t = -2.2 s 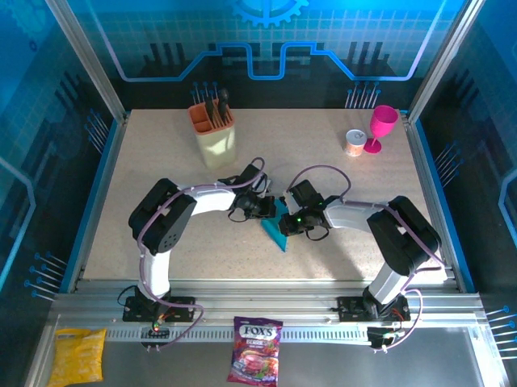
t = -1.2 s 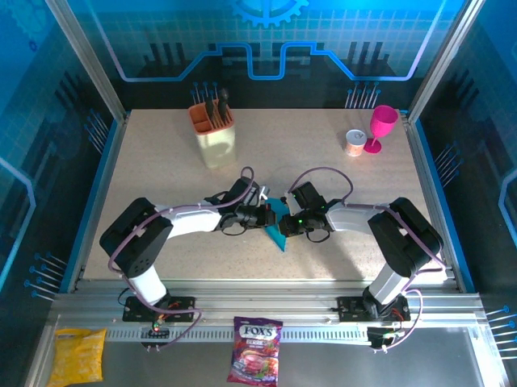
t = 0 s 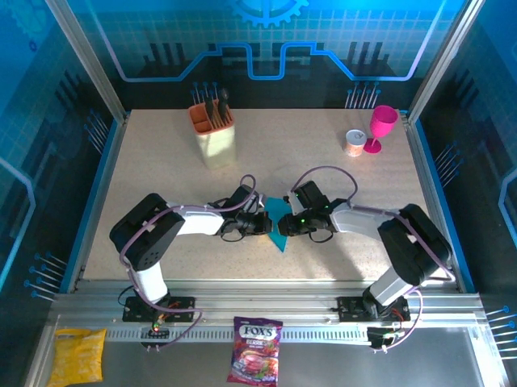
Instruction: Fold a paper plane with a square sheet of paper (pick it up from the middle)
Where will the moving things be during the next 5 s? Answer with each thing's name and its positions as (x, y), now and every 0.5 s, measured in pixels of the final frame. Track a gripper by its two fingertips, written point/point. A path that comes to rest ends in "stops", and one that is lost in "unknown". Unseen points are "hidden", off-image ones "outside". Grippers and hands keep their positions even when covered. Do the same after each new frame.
teal folded paper: (279, 219) (279, 219) (279, 219) (279, 220) (279, 220) (278, 221) (272, 221) (263, 219) (259, 217) (253, 214) (253, 218)
robot's left gripper: (270, 229)/(271, 229) (271, 229)/(271, 228) (271, 229)/(271, 229) (271, 229)/(271, 229) (270, 228)/(271, 228) (270, 229)/(271, 229) (268, 230)/(268, 230) (259, 229)/(259, 229) (257, 227)/(257, 227) (250, 221)/(251, 221) (256, 228)/(256, 228)
robot's right gripper: (281, 229)/(286, 228) (275, 240)/(276, 240) (271, 241)/(272, 241) (273, 242)/(273, 242) (274, 246)/(274, 246) (278, 250)/(279, 250) (280, 250)/(280, 250) (276, 247)/(277, 247) (281, 249)/(283, 249) (300, 248)/(301, 249) (274, 230)/(274, 230)

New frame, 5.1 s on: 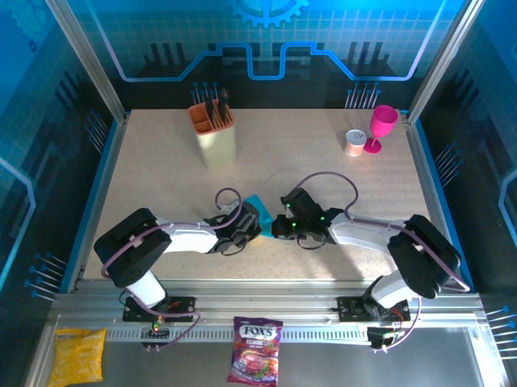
teal folded paper: (253, 219) (250, 219) (246, 218) (246, 216) (246, 216) (249, 217) (253, 217) (257, 218) (259, 217) stops
robot's left gripper: (256, 229)/(256, 228) (254, 230)/(254, 230) (263, 228)/(263, 228) (257, 231)/(257, 231) (240, 227)/(241, 226) (227, 224)/(227, 224) (255, 216)/(258, 216) (261, 224)/(262, 224) stops
robot's right gripper: (273, 230)/(274, 230) (276, 232)/(277, 232) (274, 230)/(275, 230) (275, 230)/(275, 230) (275, 230)/(275, 230) (277, 228)/(278, 228) (280, 227)/(281, 227) (280, 227)/(281, 227) (286, 226)/(286, 226) (275, 228)/(275, 228) (294, 226)/(294, 226)

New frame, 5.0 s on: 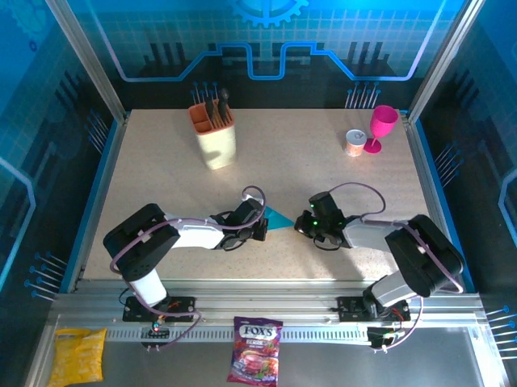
teal folded paper: (263, 216) (262, 219) (263, 221) (266, 222) (270, 224) stops
robot's left gripper: (263, 226)/(263, 226) (262, 230)/(262, 230) (262, 230)/(262, 230) (265, 233)/(265, 233) (259, 236)/(259, 236) (269, 232)/(269, 232) (281, 241)/(282, 241) (279, 241)/(279, 242) (281, 240)/(281, 240) (284, 230)/(285, 230) (280, 233)/(280, 233)
robot's right gripper: (297, 225)/(298, 226) (282, 218)/(283, 218) (273, 222)/(274, 222) (289, 224)/(289, 224) (294, 225)/(295, 226) (298, 213)/(298, 213) (306, 226)/(306, 226) (297, 230)/(297, 230) stops

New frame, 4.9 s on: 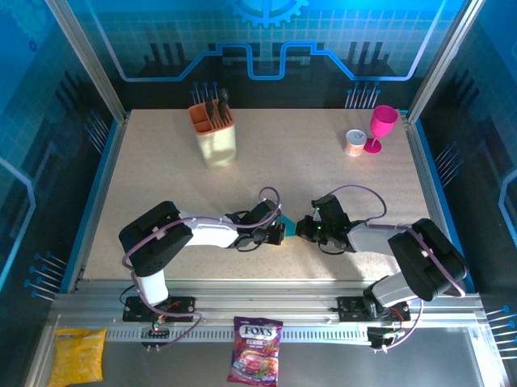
teal folded paper: (271, 223) (272, 222) (272, 222) (272, 224) (262, 222) (261, 221) (261, 220) (260, 220) (255, 218) (245, 217) (247, 219)
robot's left gripper: (280, 233)/(281, 233) (279, 233)/(280, 233) (276, 233)/(277, 233) (275, 236)/(275, 236) (261, 233)/(261, 233) (272, 229)/(272, 229) (272, 230)/(272, 230) (262, 232)/(262, 231) (252, 228)/(252, 228) (235, 226)/(236, 226) (253, 227)/(253, 227)
robot's right gripper: (297, 230)/(297, 230) (309, 231)/(310, 232) (309, 231)/(310, 231) (290, 234)/(291, 234) (285, 233)/(285, 233) (284, 232)/(284, 232) (284, 232)/(285, 232) (284, 232)/(285, 232) (284, 232)/(285, 232) (284, 232)/(284, 232) (293, 236)/(293, 236)

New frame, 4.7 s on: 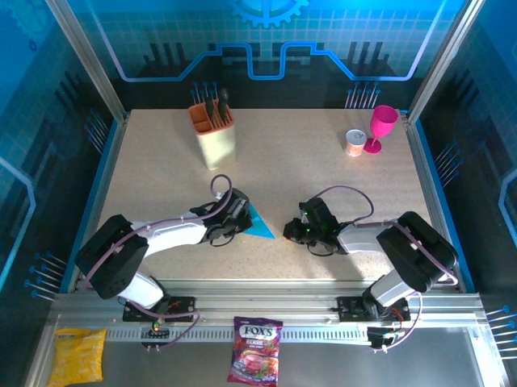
teal folded paper: (244, 219) (250, 219) (256, 222) stops
robot's left gripper: (246, 221)/(247, 221) (258, 227)/(258, 227) (267, 232)/(271, 231) (238, 222)/(252, 218) (241, 235)/(256, 229) (248, 235)/(258, 230) (245, 238)/(255, 233) (248, 234)/(257, 230) (247, 237)/(254, 234) (249, 235)/(251, 234) (251, 230)/(251, 230)
robot's right gripper: (285, 232)/(285, 232) (298, 236)/(298, 236) (291, 231)/(291, 231) (278, 229)/(278, 229) (274, 227)/(274, 227) stops

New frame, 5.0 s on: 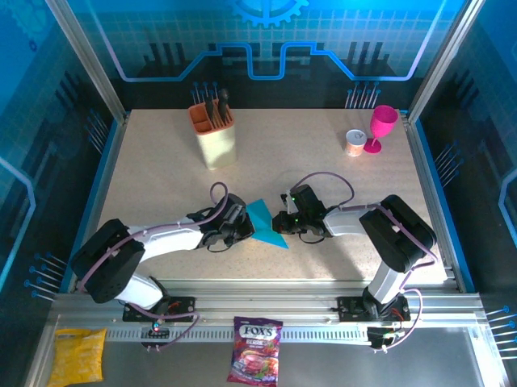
robot's right gripper: (273, 226)/(274, 227) (273, 227)/(274, 227) (273, 227)/(274, 227) (273, 227)/(274, 227) (273, 226)/(274, 227) (273, 226)/(274, 226) (273, 226)/(274, 226) (273, 227)/(274, 227) (272, 217)/(275, 217) (263, 240)/(271, 237) (260, 239)/(268, 235)

